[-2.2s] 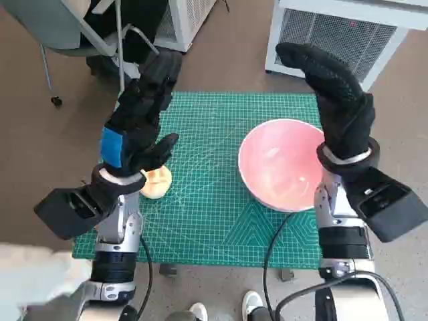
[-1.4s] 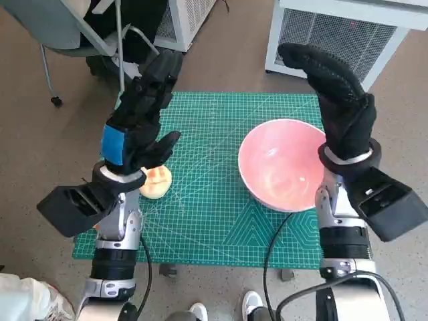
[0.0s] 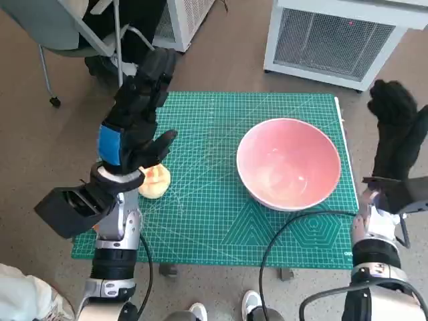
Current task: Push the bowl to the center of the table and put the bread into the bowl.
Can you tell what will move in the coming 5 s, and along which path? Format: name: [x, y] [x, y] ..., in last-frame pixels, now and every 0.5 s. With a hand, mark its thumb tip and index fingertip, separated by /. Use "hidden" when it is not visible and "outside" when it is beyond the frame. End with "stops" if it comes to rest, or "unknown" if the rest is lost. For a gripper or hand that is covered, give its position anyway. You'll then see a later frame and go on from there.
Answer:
pink bowl: [290, 165] [281, 164] [273, 162] [260, 160] [247, 157] [243, 156] stops
left: [175, 132]/[170, 51] [170, 135]/[166, 54] [166, 138]/[162, 57] [161, 141]/[155, 60] [153, 146]/[146, 64] [140, 158]/[135, 80] [117, 187]/[126, 118] [96, 227]/[128, 169] [94, 243]/[132, 193] [96, 243]/[133, 203] [99, 237]/[131, 206]
right: [427, 108]/[383, 84] [398, 114]/[360, 96] [369, 119]/[338, 108] [347, 116]/[319, 109] [336, 102]/[306, 96] [339, 85]/[306, 77] [366, 67]/[314, 45] [401, 79]/[304, 32] [404, 91]/[302, 40] [403, 94]/[302, 43] [402, 94]/[300, 45]

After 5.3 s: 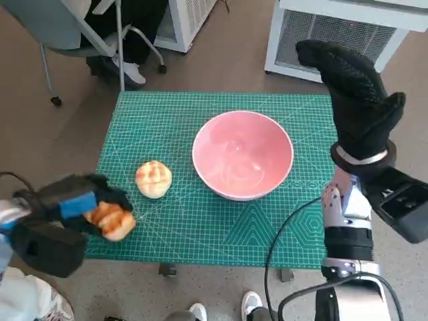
long striped bread: [108, 217] [153, 180] [197, 143] [227, 126] [234, 141] [241, 156] [243, 161] stops
left: [100, 233]/[130, 208] [142, 195]/[174, 170] [184, 157]/[218, 132] [212, 139]/[249, 112] [219, 151]/[258, 116] [226, 163]/[268, 121] [193, 170]/[230, 119] [149, 174]/[181, 115] [137, 184]/[165, 130] [139, 190]/[172, 154] [141, 193]/[175, 169]
right: [401, 95]/[300, 45] [399, 96]/[298, 47] [398, 97]/[296, 48] [398, 98]/[296, 49] [400, 101]/[298, 50] [402, 103]/[300, 51] [401, 104]/[299, 53] [398, 105]/[298, 54] [392, 103]/[293, 55] stops

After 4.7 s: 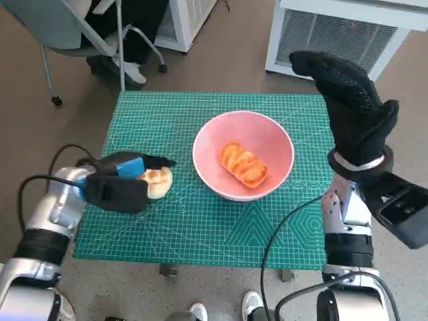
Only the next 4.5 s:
round bread bun: [154, 179] [154, 179] [146, 156] [177, 108] [210, 128] [217, 149] [218, 161] [220, 165] stops
left: [139, 193]/[175, 163] [142, 193]/[175, 173] [146, 175]/[169, 148] [177, 128]/[200, 100] [206, 146]/[235, 123] [209, 161]/[247, 131] [217, 141]/[253, 89] [219, 114]/[231, 36] [212, 99]/[200, 2] [205, 104]/[199, 4]
right: [394, 103]/[293, 56] [397, 104]/[294, 54] [399, 104]/[295, 54] [394, 104]/[294, 56] [392, 106]/[292, 57] [398, 109]/[295, 57] [408, 106]/[305, 52] [418, 91]/[312, 33] [425, 76]/[313, 12] [419, 71]/[306, 11]

